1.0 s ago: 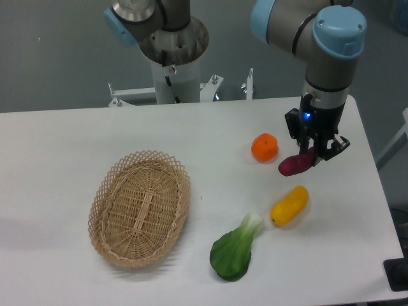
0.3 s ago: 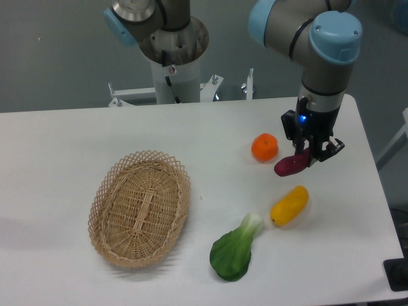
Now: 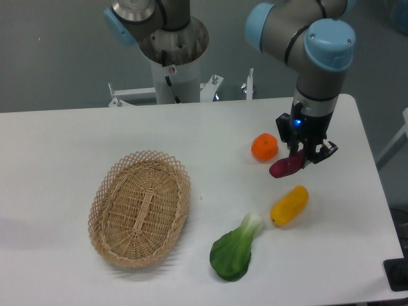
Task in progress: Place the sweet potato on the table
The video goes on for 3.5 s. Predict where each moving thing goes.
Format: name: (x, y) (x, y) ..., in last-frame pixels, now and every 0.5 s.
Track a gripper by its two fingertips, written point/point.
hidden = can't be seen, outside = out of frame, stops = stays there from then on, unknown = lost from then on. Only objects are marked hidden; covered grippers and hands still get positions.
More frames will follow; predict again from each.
purple sweet potato: (289, 164) (261, 173) (233, 174) (225, 175) (221, 177) stops
gripper: (303, 164)/(295, 158) (273, 172)/(265, 167) (246, 171)/(238, 167) (234, 172)/(227, 168) (234, 175)/(223, 168) (261, 187)/(231, 172) (311, 187)/(271, 180) (365, 157)/(324, 145)

